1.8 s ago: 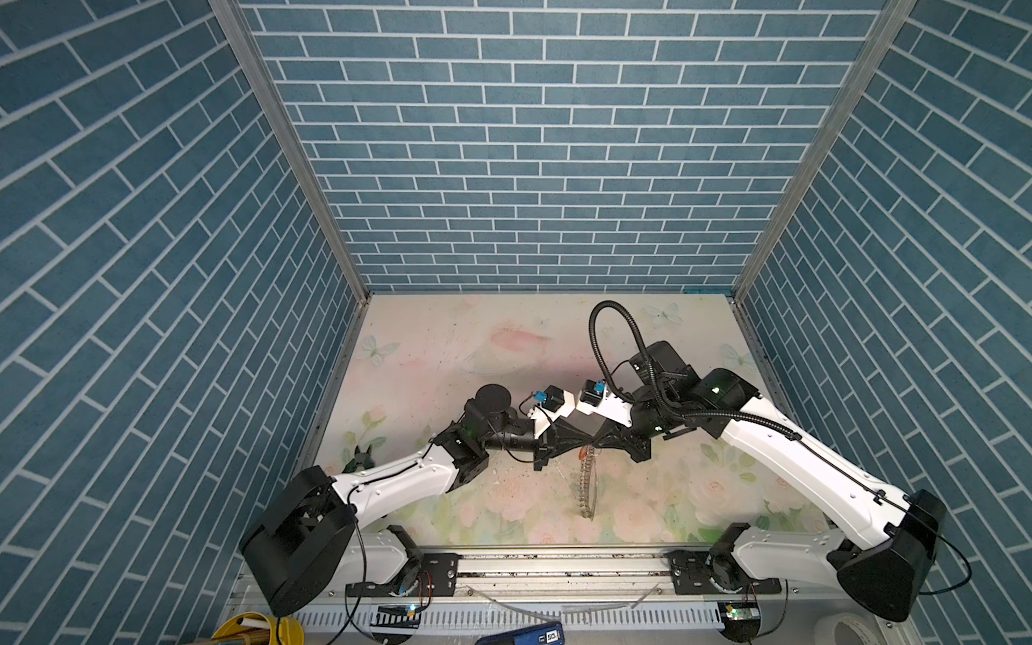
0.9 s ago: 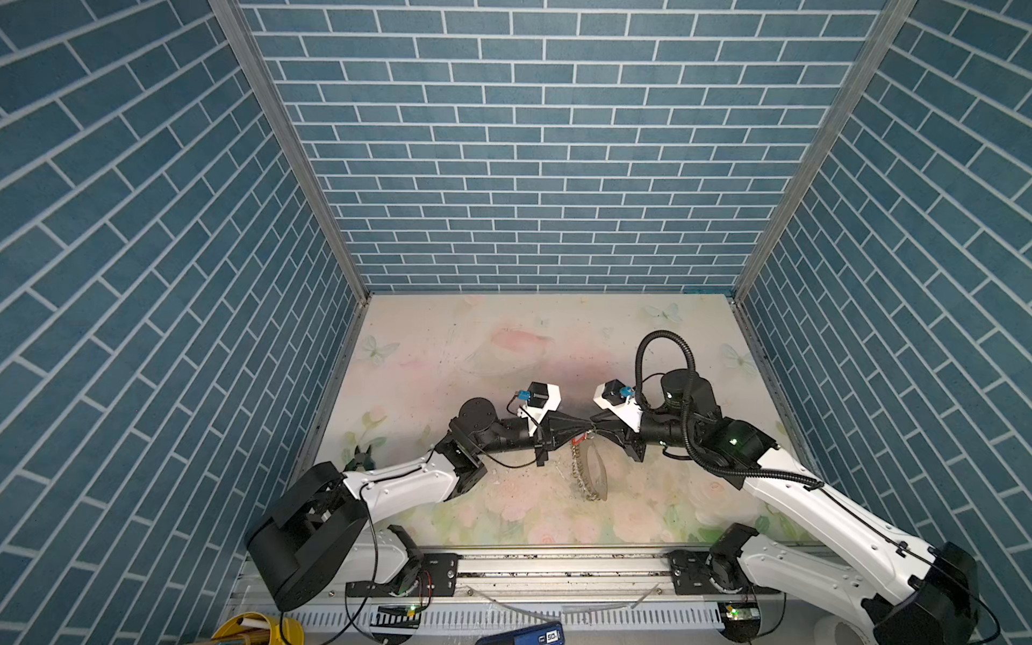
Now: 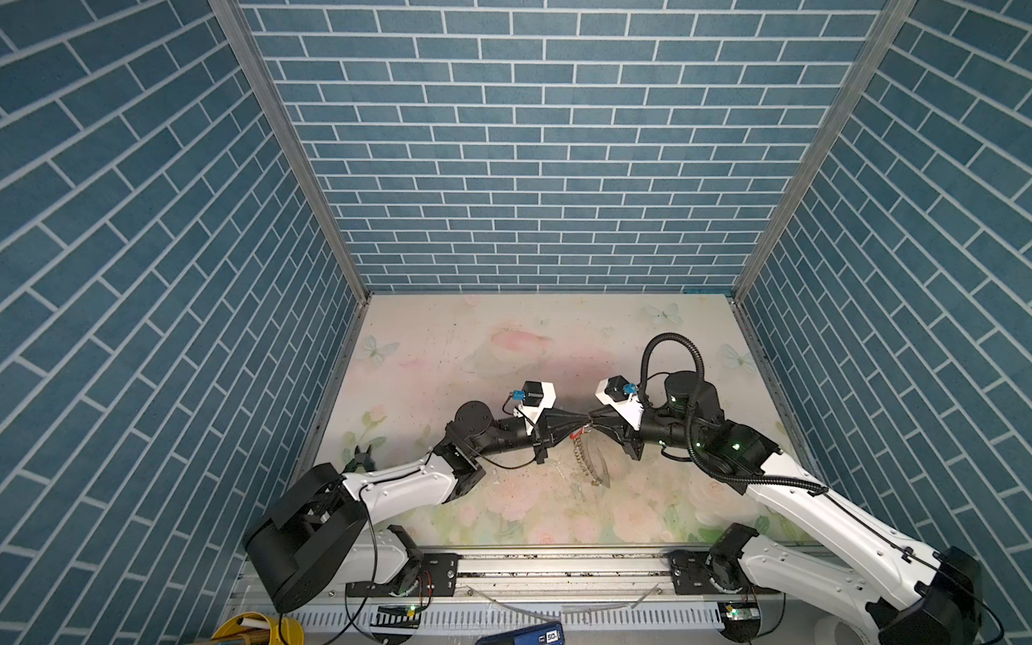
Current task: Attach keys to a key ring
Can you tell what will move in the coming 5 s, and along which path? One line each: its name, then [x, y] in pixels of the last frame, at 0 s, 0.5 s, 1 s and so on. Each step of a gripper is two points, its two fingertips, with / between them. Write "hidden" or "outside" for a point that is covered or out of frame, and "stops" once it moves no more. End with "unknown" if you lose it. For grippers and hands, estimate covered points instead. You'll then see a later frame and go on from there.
metal plate with key rings: [592, 456] [589, 455] [578, 448] [571, 445] [564, 441] [561, 429] [563, 433] [595, 441] [616, 419] [615, 407] [606, 416]
key with red tag: [577, 434] [582, 428] [573, 421] [565, 418] [559, 415] [554, 407] [549, 409] [563, 418] [579, 398] [578, 391] [565, 404]
robot's left gripper: [587, 419]/[587, 419] [590, 416]/[590, 416] [583, 408]/[583, 408] [572, 406]/[572, 406] [569, 403]/[569, 403] [561, 395]/[561, 395] [556, 392]/[556, 392] [495, 374]/[514, 380] [450, 385]/[477, 387] [429, 394]/[473, 394] [425, 394]/[470, 393]
robot's right gripper: [587, 422]/[590, 416] [577, 420]/[579, 414] [595, 405]/[602, 396] [591, 443]/[602, 421] [574, 456]/[584, 433] [575, 445]/[583, 436] [573, 435]/[573, 434] [594, 434]/[595, 434] [616, 427]/[616, 427] [618, 378]/[619, 378] [611, 418]/[611, 417]

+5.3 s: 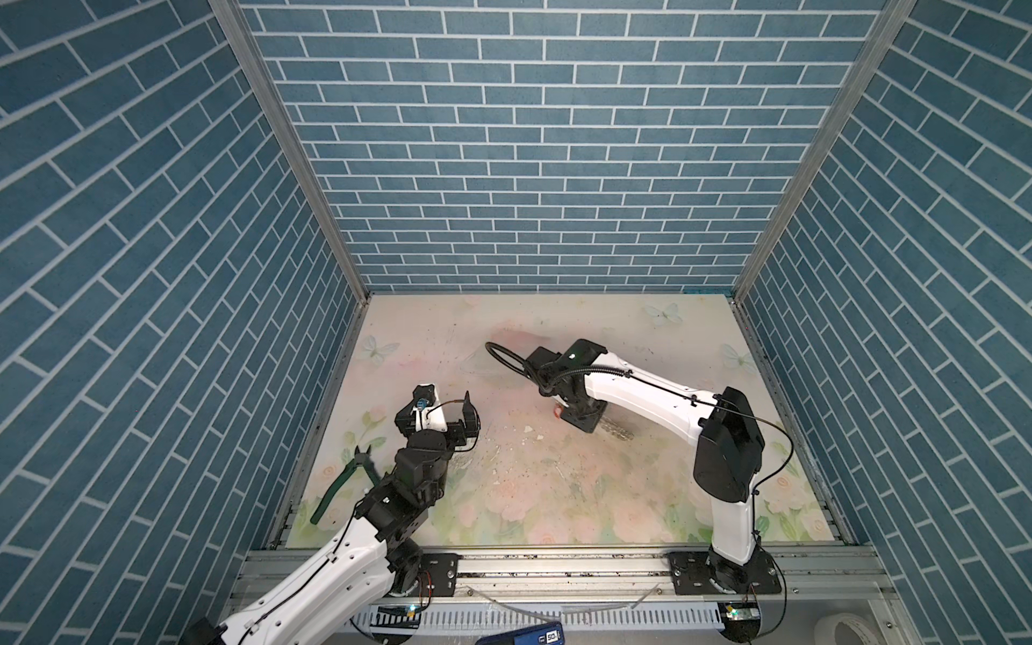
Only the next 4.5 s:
metal plate with key rings: [600, 421] [572, 433] [598, 432] [609, 433] stops
key with red tag: [558, 413] [533, 420] [570, 408] [585, 398] [592, 392] stops
robot's left gripper: [421, 396]/[466, 393] [415, 400]/[460, 395] [416, 400]/[461, 396] [418, 400]/[463, 396] [434, 398]/[478, 398] [438, 398]/[481, 399] [437, 397]/[480, 399] [407, 376]/[447, 376] [391, 381]/[430, 378] [396, 378]/[436, 376]
robot's right gripper: [595, 412]/[595, 412] [564, 425]/[564, 424] [601, 419]/[601, 418] [643, 423]/[661, 417] [614, 414]/[630, 407] [598, 392]/[614, 385] [610, 379]/[627, 373] [678, 380]/[705, 377] [693, 383]/[721, 386] [686, 376]/[724, 380]

